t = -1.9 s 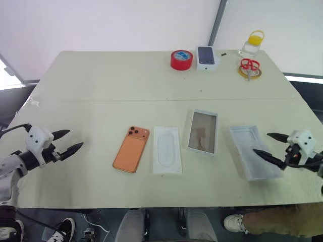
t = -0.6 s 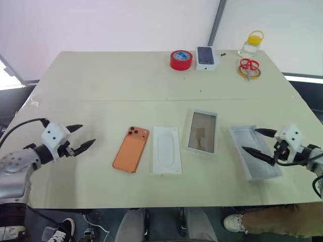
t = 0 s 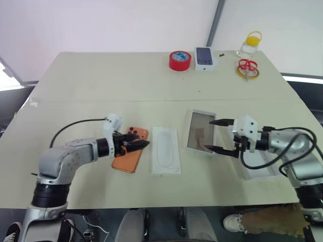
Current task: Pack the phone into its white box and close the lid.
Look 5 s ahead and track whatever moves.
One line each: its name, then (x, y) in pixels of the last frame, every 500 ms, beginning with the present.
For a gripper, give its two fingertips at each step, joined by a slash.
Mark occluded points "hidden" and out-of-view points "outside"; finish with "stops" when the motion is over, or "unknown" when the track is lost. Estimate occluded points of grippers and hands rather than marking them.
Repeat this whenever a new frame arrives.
white insert tray: (167, 150) (167, 150) (168, 150) (162, 143) (160, 133) (163, 126) (170, 129) (180, 135) (180, 138) stops
white box base with brown interior: (203, 133) (203, 133) (203, 133) (202, 133) (202, 133) (187, 138) (182, 140) stops
left gripper: (139, 136)/(150, 142) (153, 150)/(163, 156) (157, 150)/(161, 151) (153, 143)/(154, 142) (150, 133)/(152, 132) (153, 127)/(155, 126) (160, 130)/(162, 129) (170, 134)/(171, 133) (174, 128)/(177, 127) (147, 121)/(151, 120) (127, 136)/(129, 135)
right gripper: (209, 123)/(203, 146) (211, 124)/(205, 146) (212, 123)/(206, 145) (200, 132)/(195, 155) (196, 147)/(194, 154) (184, 157)/(182, 160) (187, 147)/(187, 163) (205, 135)/(202, 153) (207, 129)/(203, 145) (184, 131)/(183, 137) (176, 137)/(175, 138)

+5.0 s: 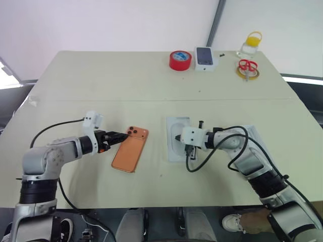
orange phone: (131, 149) (127, 150) (128, 150) (129, 150) (128, 151) (128, 151) (126, 144) (127, 138) (128, 136) (139, 112) (151, 122)
white insert tray: (180, 139) (178, 138) (178, 139) (179, 140) (177, 140) (176, 140) (178, 139) (178, 138) (178, 138) (161, 130) (164, 129)
white box base with brown interior: (180, 140) (178, 139) (178, 140) (179, 141) (177, 141) (176, 141) (178, 140) (178, 139) (178, 139) (161, 131) (164, 130)
left gripper: (127, 136)/(129, 135) (117, 141)/(120, 140) (123, 144)/(127, 143) (129, 148)/(133, 146) (131, 151)/(134, 150) (131, 152)/(134, 151) (130, 145)/(132, 144) (130, 138)/(132, 137) (132, 136)/(134, 135) (143, 113)/(145, 111) (154, 123)/(156, 122)
right gripper: (176, 137)/(175, 138) (166, 114)/(165, 115) (155, 128)/(154, 129) (144, 141)/(144, 143) (140, 145)/(140, 147) (140, 145)/(140, 147) (152, 138)/(150, 150) (178, 154)/(179, 172) (177, 159)/(177, 162) (157, 148)/(156, 150) (180, 133)/(177, 145)

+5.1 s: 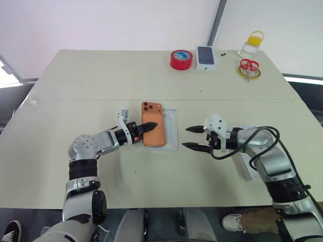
orange phone: (153, 124) (160, 124) (161, 126) (156, 127) (157, 128) (157, 128) (162, 128) (191, 136) (208, 143) stops
white insert tray: (164, 129) (164, 129) (163, 129) (156, 129) (157, 129) (157, 129) (162, 129) (191, 136) (209, 143) stops
white box base with brown interior: (164, 130) (164, 130) (163, 130) (156, 130) (157, 130) (157, 130) (162, 130) (192, 137) (209, 144) stops
white box lid with orange phone picture: (254, 152) (254, 152) (254, 152) (252, 151) (252, 151) (253, 151) (257, 153) (262, 157) (260, 155) stops
left gripper: (156, 125)/(158, 124) (168, 120)/(172, 117) (171, 123)/(175, 122) (164, 128)/(168, 127) (160, 124)/(163, 123) (128, 118)/(131, 117) (142, 124)/(143, 123) (176, 137)/(177, 136) (192, 144)/(194, 144) (182, 139)/(183, 138) (152, 119)/(161, 137)
right gripper: (185, 130)/(181, 144) (181, 131)/(178, 145) (176, 130)/(173, 144) (174, 130)/(170, 144) (171, 130)/(167, 145) (171, 132)/(171, 133) (177, 131)/(177, 133) (205, 136)/(204, 137) (224, 146)/(223, 148) (226, 145)/(226, 146) (239, 127)/(227, 139)

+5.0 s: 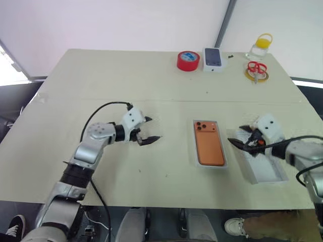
white insert tray: (209, 143) (209, 143) (209, 143) (207, 143) (205, 143) stops
white box base with brown interior: (209, 144) (209, 144) (209, 144) (207, 144) (205, 144) stops
white box lid with orange phone picture: (260, 155) (260, 155) (260, 155) (254, 153) (250, 147) (224, 106) (176, 135) (178, 139) (189, 136) (194, 134) (195, 135)
left gripper: (152, 119)/(161, 137) (143, 126)/(148, 150) (147, 129)/(151, 154) (146, 132)/(152, 156) (147, 129)/(153, 153) (149, 126)/(154, 150) (149, 122)/(156, 145) (158, 133)/(159, 134) (180, 131)/(182, 132) (196, 128)/(197, 128) (171, 114)/(172, 115)
right gripper: (239, 127)/(227, 139) (234, 159)/(236, 162) (234, 164)/(234, 165) (241, 160)/(242, 163) (237, 153)/(238, 154) (212, 111)/(213, 113) (172, 145)/(174, 146) (172, 139)/(173, 140) (201, 136)/(202, 138) (229, 120)/(230, 122) (217, 124)/(218, 126)

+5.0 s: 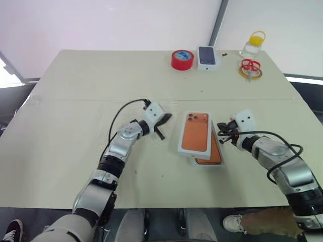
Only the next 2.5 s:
white box lid with orange phone picture: (195, 135) (199, 135) (207, 140) (208, 141) (206, 143) (205, 144)
left gripper: (171, 114)/(172, 115) (183, 124)/(184, 125) (188, 131)/(190, 132) (191, 136)/(192, 137) (193, 131)/(194, 133) (186, 124)/(191, 132)
right gripper: (217, 124)/(218, 126) (213, 123)/(214, 125) (219, 130)/(219, 132) (217, 133)/(218, 135) (212, 139)/(211, 141) (211, 138)/(204, 145)

